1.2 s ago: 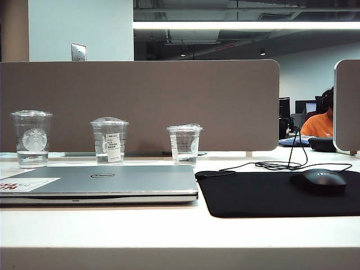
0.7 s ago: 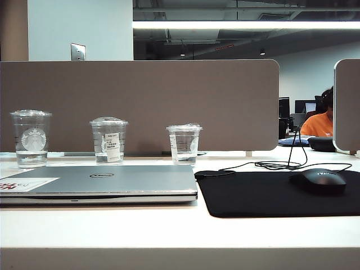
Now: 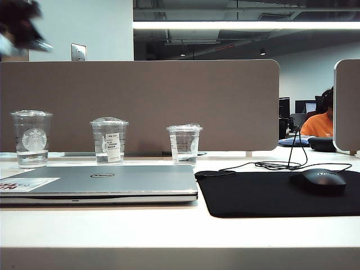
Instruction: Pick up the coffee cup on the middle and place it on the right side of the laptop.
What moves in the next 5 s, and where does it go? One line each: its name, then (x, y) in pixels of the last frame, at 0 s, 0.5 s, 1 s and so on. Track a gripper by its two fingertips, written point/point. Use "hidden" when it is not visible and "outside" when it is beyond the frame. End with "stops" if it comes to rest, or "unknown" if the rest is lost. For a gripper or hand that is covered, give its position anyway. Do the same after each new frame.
clear lidded plastic cup with white label: (109, 141) (109, 141) (109, 141) (111, 141) (111, 141) (112, 141) (118, 115) (155, 86) (217, 70) (262, 124) (258, 147)
robot's left gripper: (26, 52)/(49, 48) (67, 123)/(99, 119) (86, 139)/(114, 136) (100, 142)/(126, 140) (99, 144)/(126, 143) (106, 143)/(124, 142) (105, 132)/(125, 131) (142, 83)/(159, 77) (218, 73)/(240, 59) (258, 133)/(287, 126) (246, 159)/(280, 150)
robot's right gripper: outside outside (268, 13)/(268, 13) (269, 19)/(269, 19) (269, 21)/(269, 21) (269, 21)/(269, 21) (269, 20)/(269, 20) outside outside outside outside

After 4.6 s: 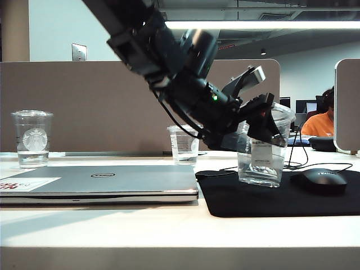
clear lidded plastic cup with white label: (264, 144) (256, 148) stops
robot's left gripper: (256, 152)/(286, 145) (236, 178)/(277, 168) (233, 155)/(275, 141) (246, 149)/(267, 132) (191, 43)/(193, 41) outside outside outside outside outside outside

